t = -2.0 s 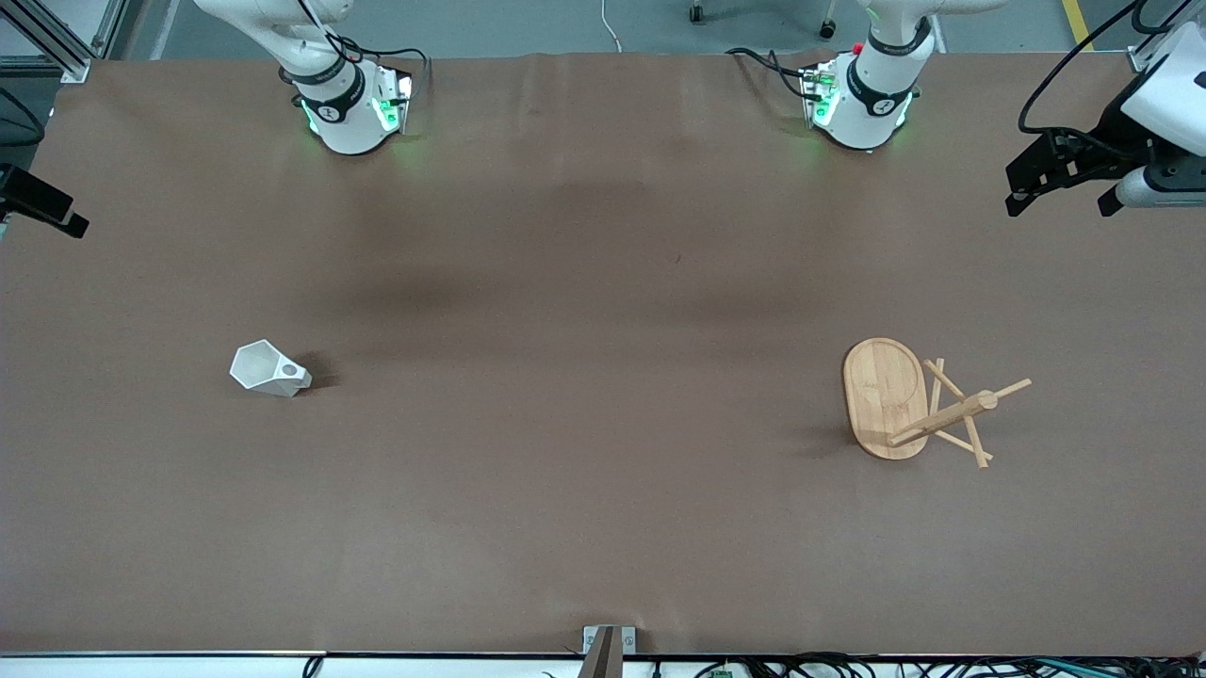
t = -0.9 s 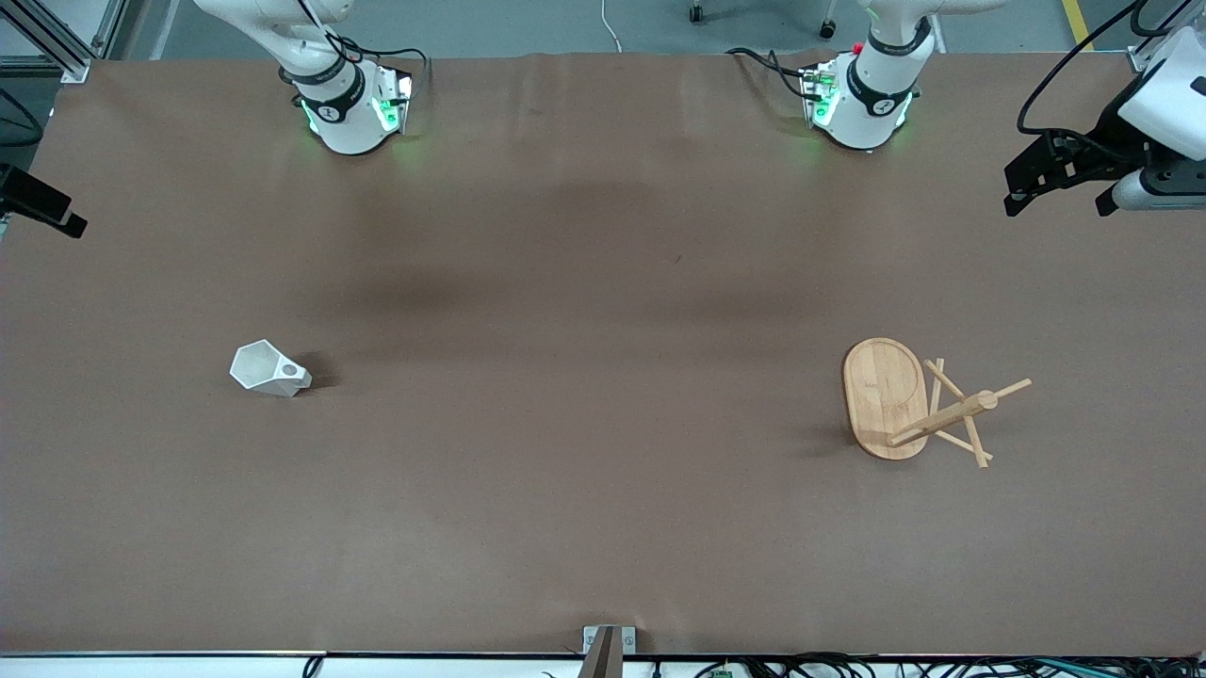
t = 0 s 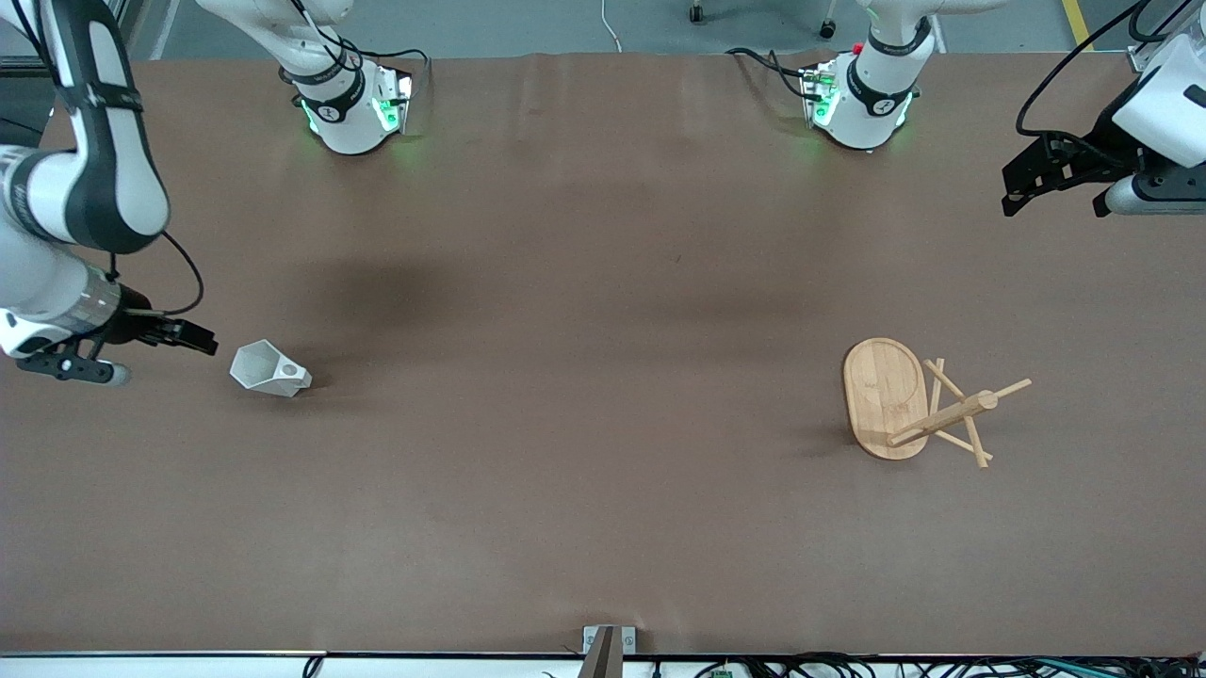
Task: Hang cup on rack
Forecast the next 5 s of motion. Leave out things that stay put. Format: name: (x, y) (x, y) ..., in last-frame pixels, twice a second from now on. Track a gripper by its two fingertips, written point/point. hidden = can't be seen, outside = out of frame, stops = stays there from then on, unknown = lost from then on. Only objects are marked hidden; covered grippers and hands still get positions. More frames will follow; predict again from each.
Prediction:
white faceted cup: (269, 369) (269, 369) (269, 369) (268, 369) (257, 369) (330, 345) (410, 318) (487, 293) (519, 279) (552, 264) (558, 262)
robot's left gripper: (1009, 210)/(1093, 210) (1011, 210)/(1095, 210) (1012, 209)/(1097, 212) (1020, 209)/(1105, 211) (1036, 214)/(1122, 215) (996, 210)/(1080, 218) (849, 178)/(924, 209) (715, 168)/(766, 223) (627, 192)/(667, 255) (569, 199)/(600, 261) (568, 217)/(594, 278)
robot's right gripper: (156, 339)/(209, 348) (205, 355)/(252, 363) (218, 364)/(256, 369) (237, 367)/(248, 368) (234, 369)/(236, 369) (255, 368)/(257, 367) (392, 336)/(393, 336) (486, 296)/(486, 296) (535, 266)/(535, 265) (549, 266)/(549, 266) (552, 265)/(552, 265)

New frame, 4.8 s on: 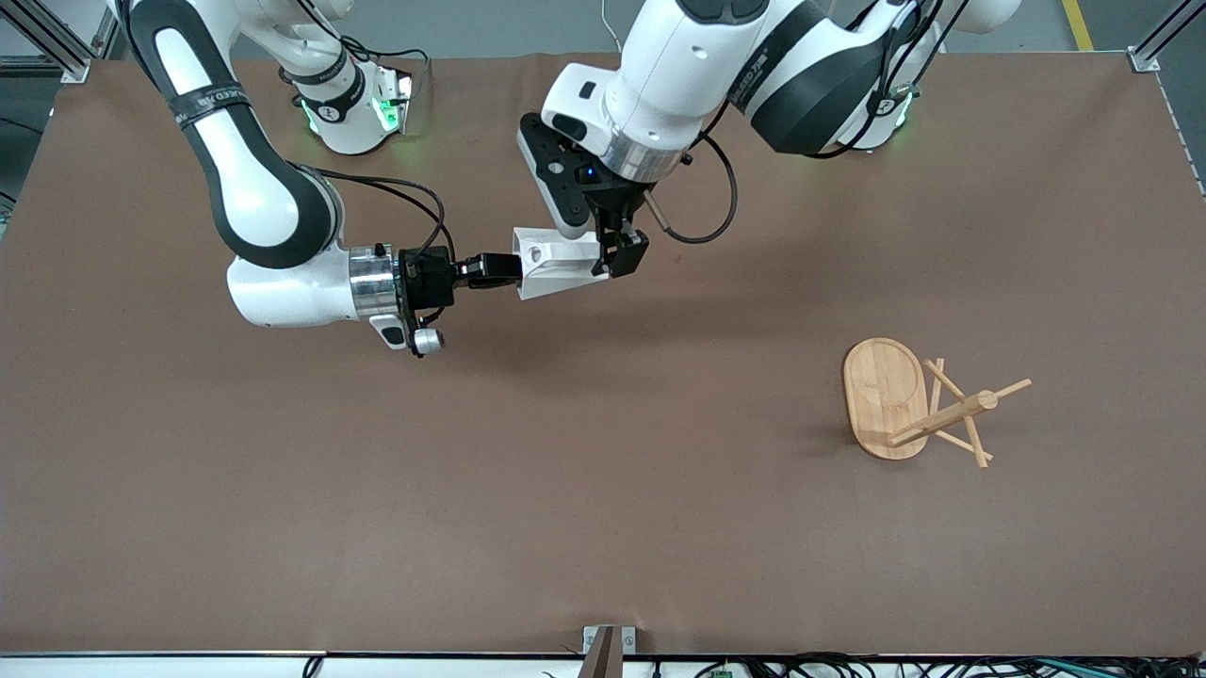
white faceted cup: (558, 262) (558, 262) (558, 258) (557, 258) (565, 266) (615, 290) (712, 316) (809, 341) (881, 358) stops
robot's left gripper: (567, 209)/(597, 270) (569, 221)/(593, 282) (572, 231)/(592, 290) (572, 237)/(587, 285) (581, 244)/(597, 291) (628, 267)/(651, 312) (732, 311)/(773, 344) (843, 327)/(894, 345) (864, 319)/(916, 329) (852, 315)/(899, 324) (872, 315)/(917, 330)
robot's right gripper: (552, 265)/(552, 265) (552, 266)/(552, 265) (550, 263)/(551, 263) (548, 265)/(549, 264) (549, 260)/(551, 256) (452, 295)/(466, 274) (287, 325)/(322, 310) (92, 325)/(152, 320) outside/(61, 299) outside/(58, 239) outside/(69, 241)

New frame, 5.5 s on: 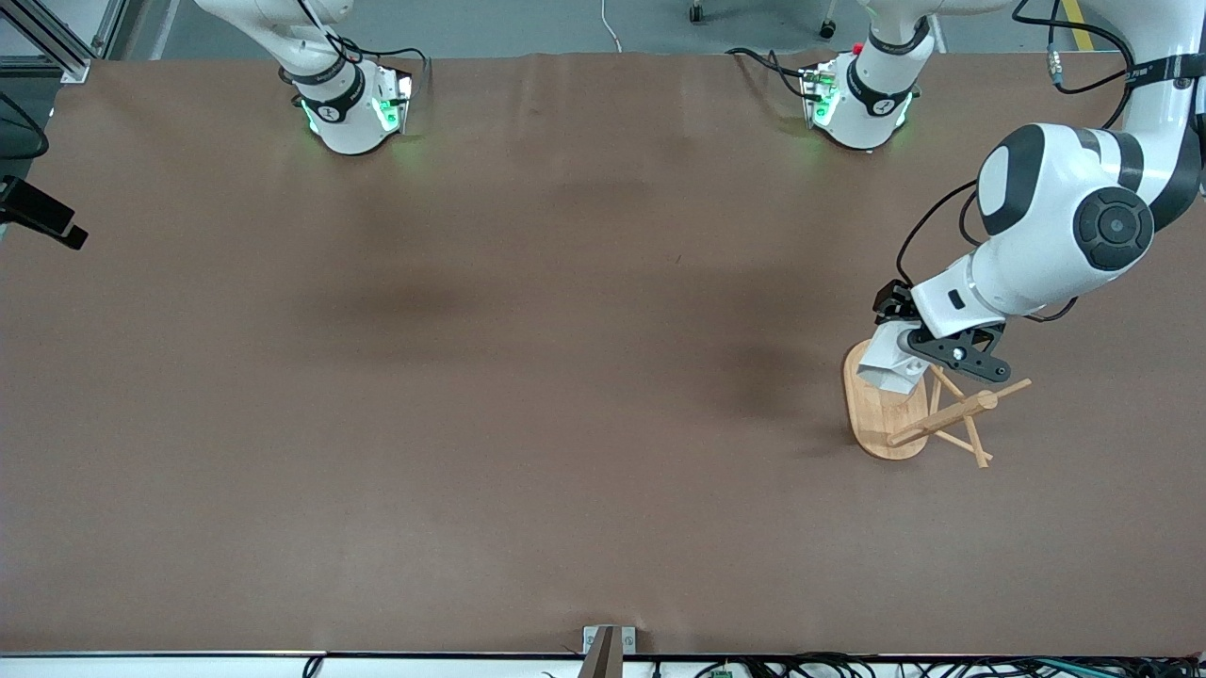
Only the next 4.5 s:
white faceted cup: (893, 360) (901, 363) (904, 369) (917, 397) stops
robot's left gripper: (882, 320)/(926, 337) (889, 323)/(933, 339) (892, 330)/(936, 345) (898, 340)/(943, 355) (904, 346)/(963, 364) (940, 316)/(1008, 329) (995, 271)/(1074, 283) (1022, 235)/(1110, 240) (1016, 211)/(1103, 214) (1015, 214)/(1100, 211)

